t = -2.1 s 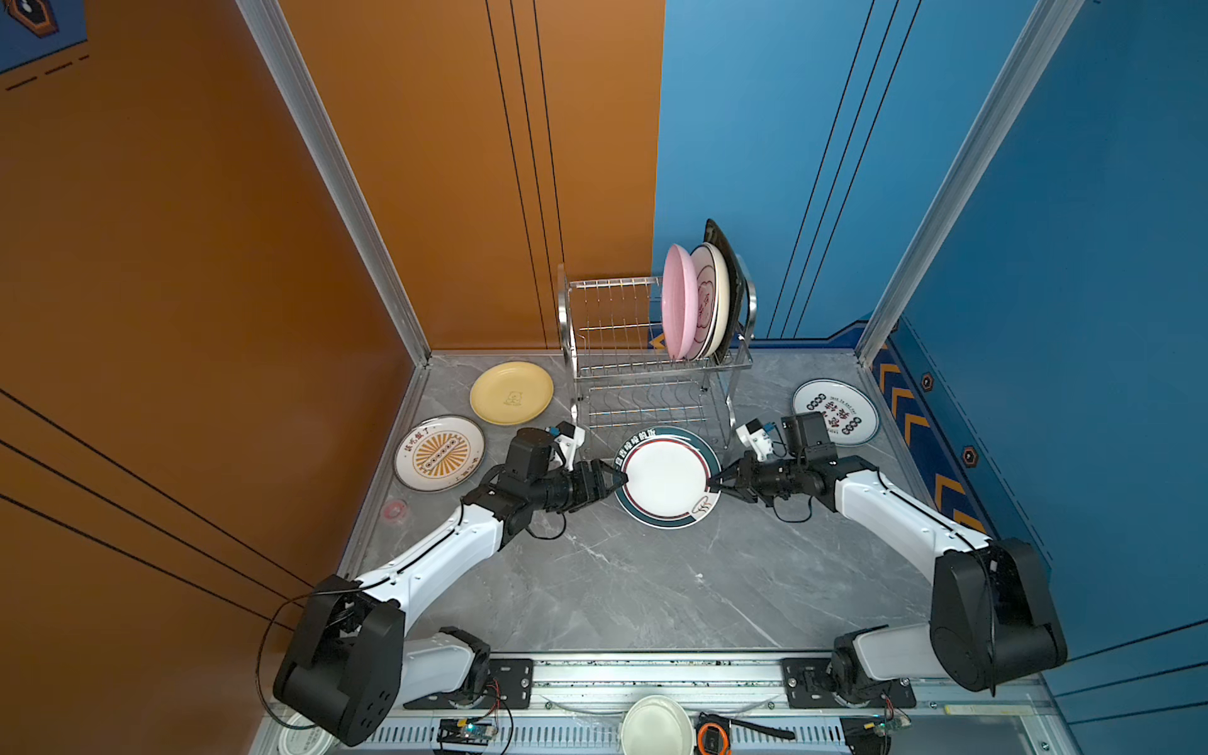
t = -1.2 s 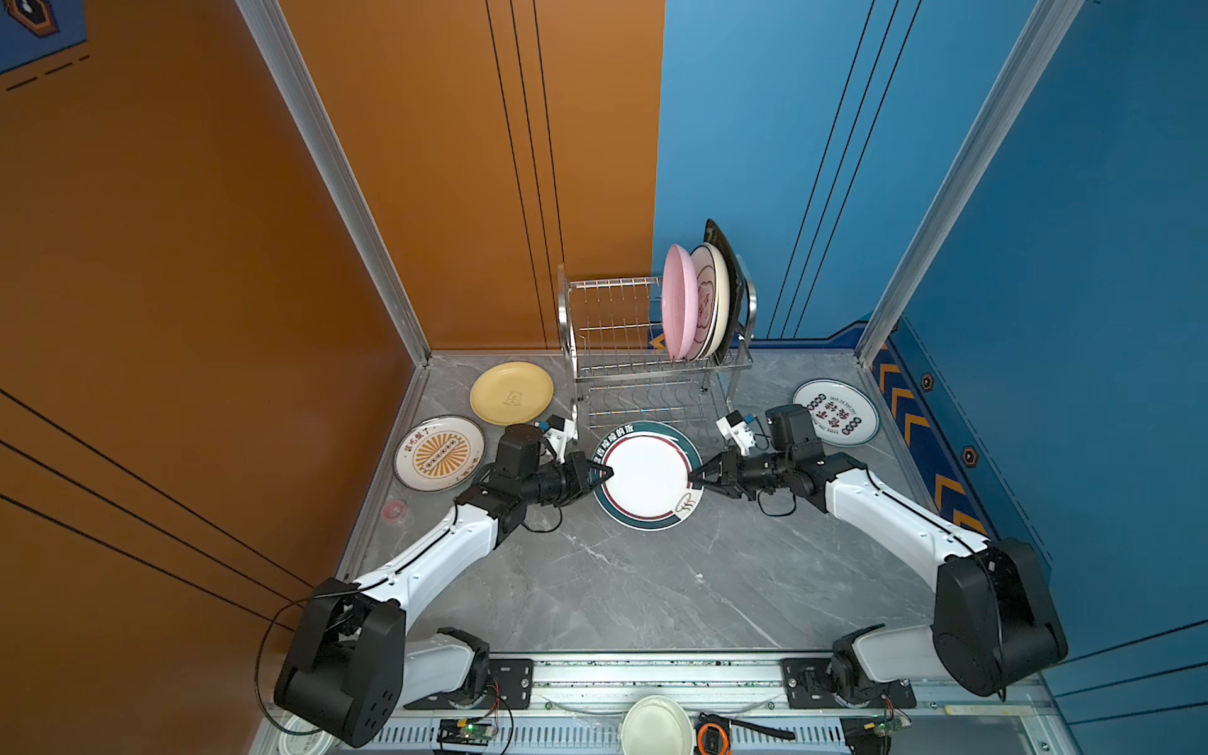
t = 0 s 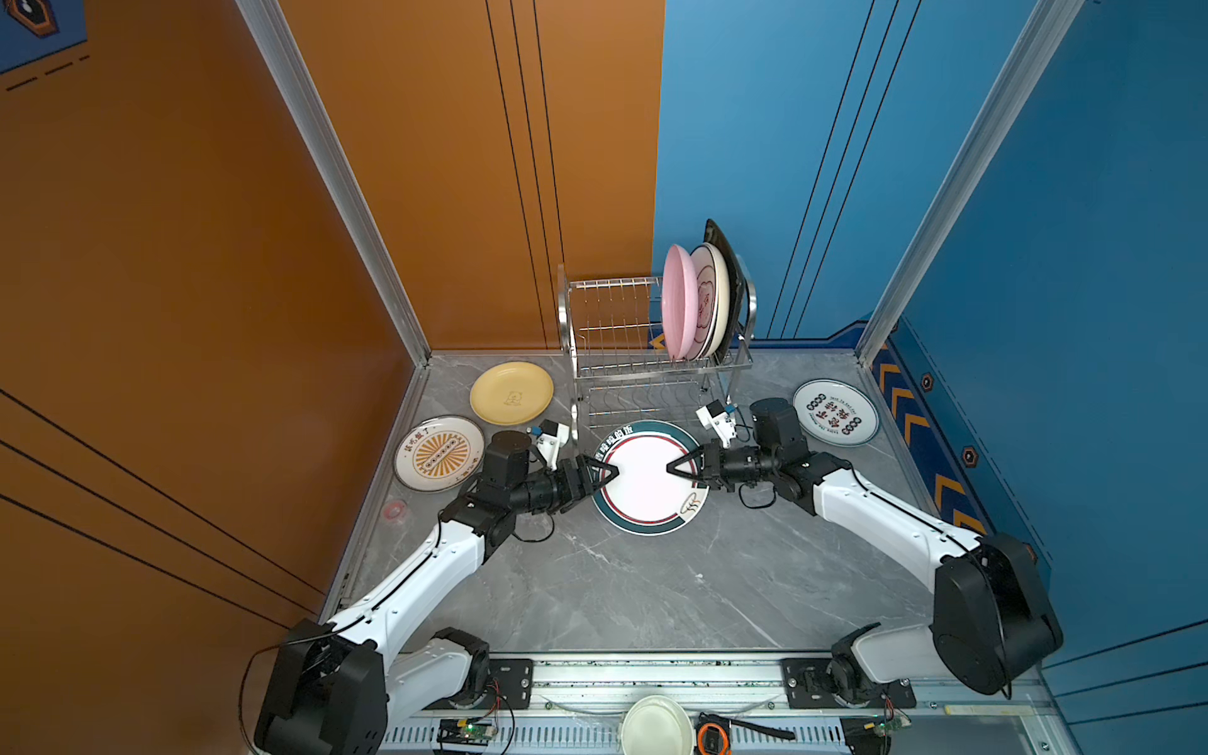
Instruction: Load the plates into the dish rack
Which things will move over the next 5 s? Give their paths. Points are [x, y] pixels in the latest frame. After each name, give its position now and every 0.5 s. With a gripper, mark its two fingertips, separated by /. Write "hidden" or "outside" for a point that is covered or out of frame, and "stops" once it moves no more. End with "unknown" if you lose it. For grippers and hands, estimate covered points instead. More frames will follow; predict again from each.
white plate with green rim: [651, 478] [669, 451] [673, 410] [661, 341] [651, 297] [647, 288] [657, 295] [663, 300] stops
robot's left gripper: [597, 485]/[617, 471] [561, 479]/[590, 460] stops
robot's right gripper: [668, 469]/[670, 470] [692, 453]/[695, 454] [699, 400]/[703, 399] [685, 331]/[691, 331] [676, 285]/[681, 284] [667, 280]/[671, 280] [668, 286]/[673, 286] [671, 294]/[677, 294] [659, 298]/[679, 298] [647, 297]/[681, 297] [642, 307]/[682, 307]

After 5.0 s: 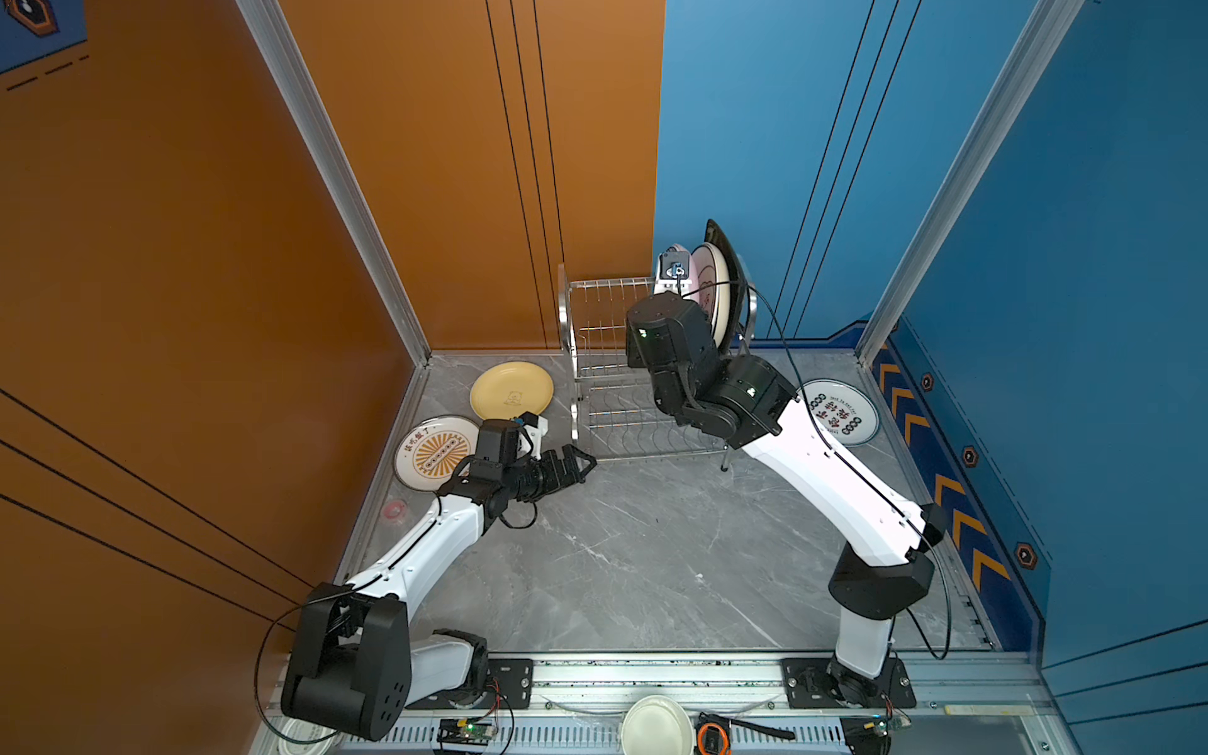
white plate with green rim: [670, 304] [670, 304] [670, 304] [670, 304] [674, 303] [704, 294] stops
metal wire dish rack: [655, 366] [655, 366] [655, 366] [655, 366] [660, 366] [683, 364] stops
pink plate: [683, 302] [683, 302] [683, 302] [683, 302] [687, 302] [714, 294] stops
white plate with thin dark rim: [700, 302] [700, 302] [700, 302] [700, 302] [704, 301] [731, 292] stops
cream plate: [712, 300] [712, 300] [712, 300] [712, 300] [715, 299] [742, 291] stops
black square plate: [723, 291] [723, 291] [723, 291] [723, 291] [727, 290] [753, 281] stops
robot's left gripper: [564, 477]/[595, 462] [576, 475]/[608, 461] [576, 471]/[612, 462] [565, 460]/[602, 451] [581, 453]/[619, 446] [612, 451]/[651, 446] [606, 454]/[645, 449] [591, 471]/[630, 463] [583, 476]/[622, 467] [574, 474]/[613, 462] [573, 475]/[611, 463]
robot's right gripper: [641, 310]/[681, 310] [671, 399]/[708, 397] [724, 419]/[761, 422] [733, 423]/[770, 428] [748, 425]/[785, 431] [760, 426]/[797, 435] [792, 432]/[827, 452] [830, 440]/[851, 468] [844, 437]/[853, 461] [846, 433]/[850, 450] [846, 433]/[847, 442]

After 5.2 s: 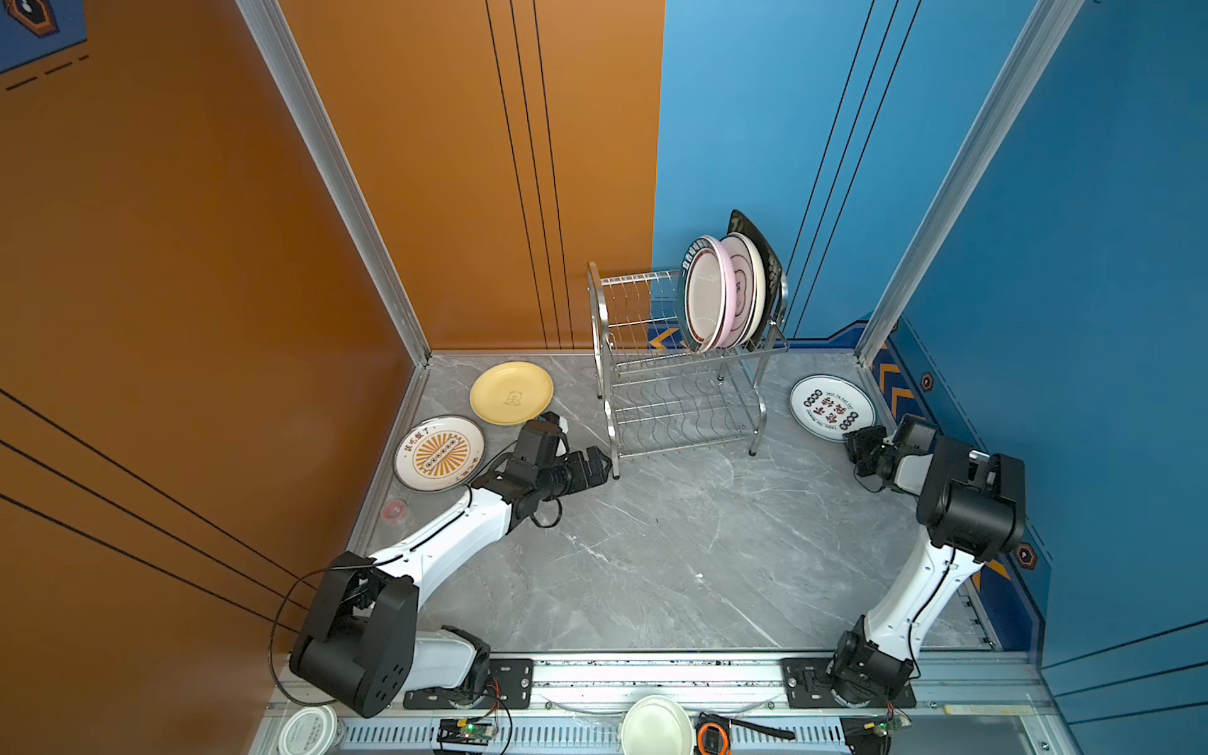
white plate with red characters: [832, 408] [827, 406] [833, 400] [837, 396] [804, 415] [749, 443] [695, 460] [670, 460] [657, 455] [658, 451] [664, 440]
robot's left gripper: [572, 475]/[610, 463] [570, 474]/[608, 462] [574, 475]/[613, 464] [586, 473]/[624, 463] [600, 469]/[636, 460] [619, 461]/[650, 453] [636, 459]/[659, 450] [638, 451]/[646, 446] [634, 446]/[636, 444] [636, 445]/[637, 443] [619, 454]/[635, 440]
robot's right gripper: [846, 435]/[846, 439] [843, 434]/[843, 435] [850, 429]/[850, 431] [856, 430]/[856, 432] [831, 449]/[832, 451] [782, 475]/[783, 476] [733, 477]/[734, 479] [710, 471]/[711, 472] [691, 458]/[698, 465] [677, 445]/[680, 449] [682, 434]/[684, 436]

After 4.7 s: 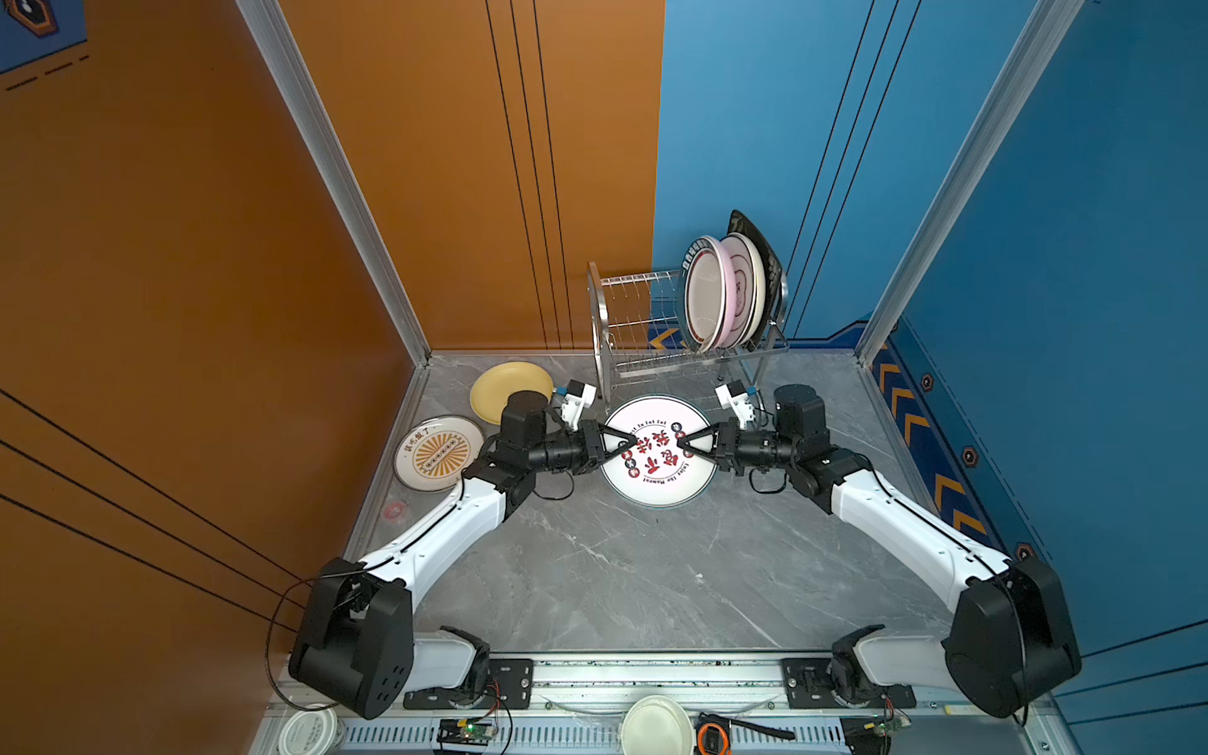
white plate with red characters: [657, 449] [668, 434] [698, 402] [701, 333] [689, 298] [674, 284] [680, 286] [684, 288] [688, 292] stops
robot's left gripper: [634, 444]/[637, 442] [600, 450]/[622, 434] [581, 446]/[607, 429] [566, 461]/[598, 444] [562, 472]/[595, 455] [558, 473]/[592, 456] [555, 474]/[588, 456] stops
robot's right gripper: [678, 444]/[679, 446] [692, 426]/[695, 428] [723, 392]/[727, 392] [727, 319]/[732, 319] [706, 288]/[712, 287] [693, 271]/[699, 270] [696, 277]/[701, 276] [694, 280]/[699, 279] [691, 281]/[702, 279] [686, 285]/[710, 282] [689, 280]/[722, 277]

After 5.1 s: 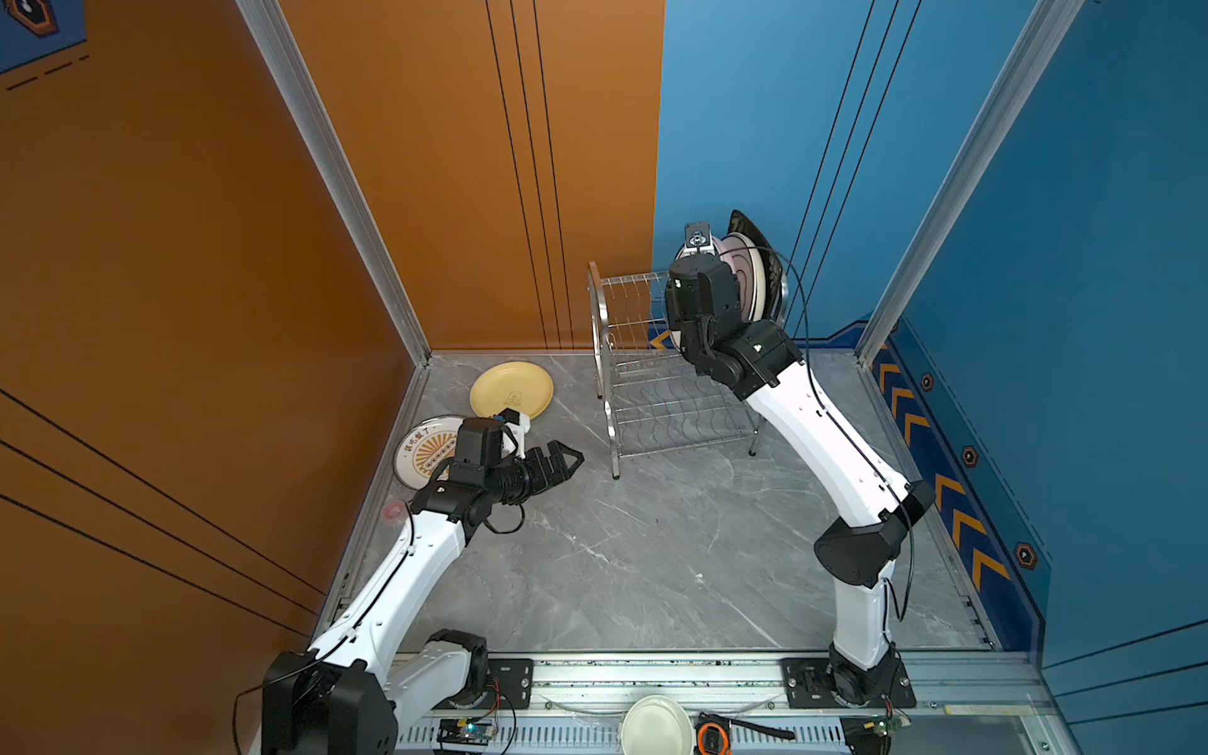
robot's left gripper: [548, 476]/[582, 458] [528, 478]/[563, 457] [492, 487]/[528, 459] [437, 495]/[474, 462] [390, 480]/[423, 447] [382, 474]/[413, 444] [392, 476]/[422, 448] [404, 476]/[432, 451] [421, 472]/[450, 449] [420, 437]/[448, 418] [425, 405]/[445, 392]
robot's right gripper: [686, 281]/[720, 278] [691, 290]/[729, 287] [692, 372]/[725, 371] [693, 400]/[724, 403] [691, 408]/[720, 412] [691, 408]/[720, 413] [690, 408]/[720, 413] [699, 406]/[727, 412] stops

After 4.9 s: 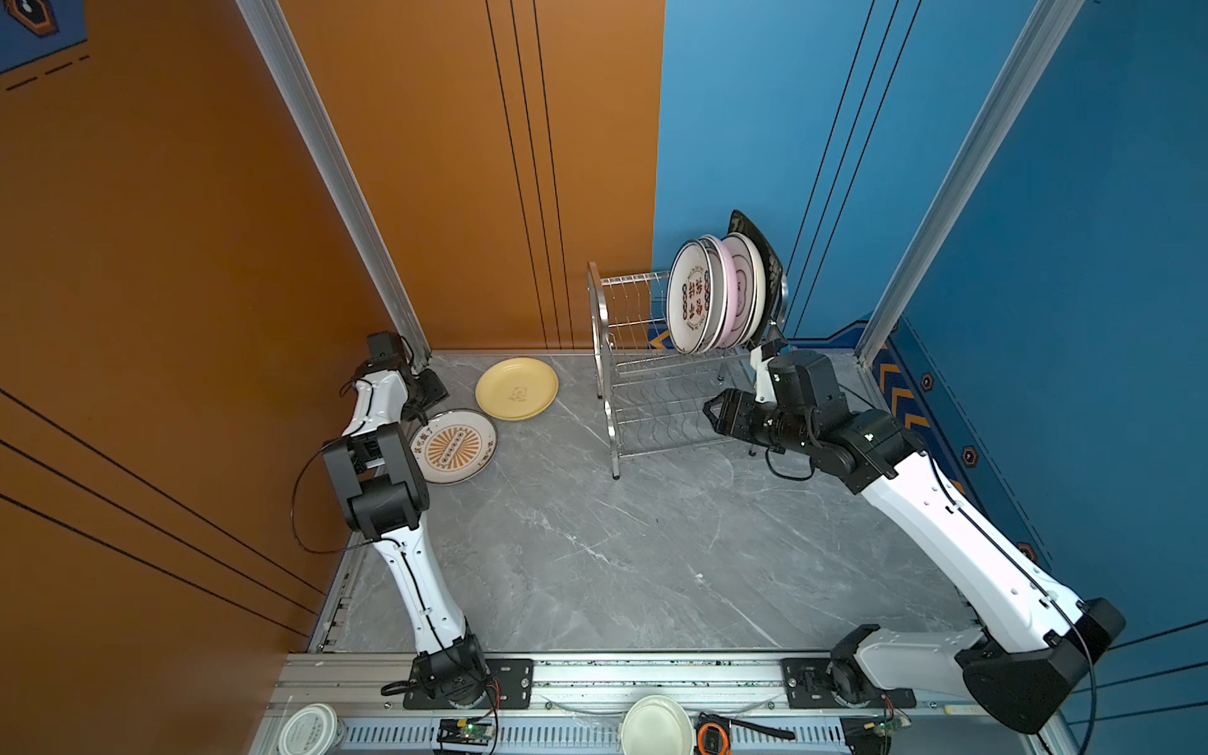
white plate with orange sunburst: [453, 445] [453, 445] [459, 456] [490, 494] [522, 536] [534, 553] [539, 553] [581, 550] [593, 548] [605, 545] [615, 542]
robot's left gripper: [424, 407]/[444, 394] [434, 406]/[452, 395] [438, 415]/[456, 403] [465, 457]/[485, 444] [502, 507]/[525, 494] [475, 537]/[510, 505] [485, 549]/[522, 518] [534, 551]/[575, 533] [547, 557]/[579, 538] [558, 559]/[570, 550] [578, 550]/[579, 549]
robot's right gripper: [705, 408]/[733, 416] [703, 409]/[731, 417] [701, 409]/[729, 417] [697, 415]/[725, 423] [714, 422]/[740, 431] [711, 435]/[736, 443] [714, 438]/[738, 448] [725, 447]/[748, 457] [717, 457]/[740, 467] [716, 464]/[738, 474] [715, 470]/[737, 480]

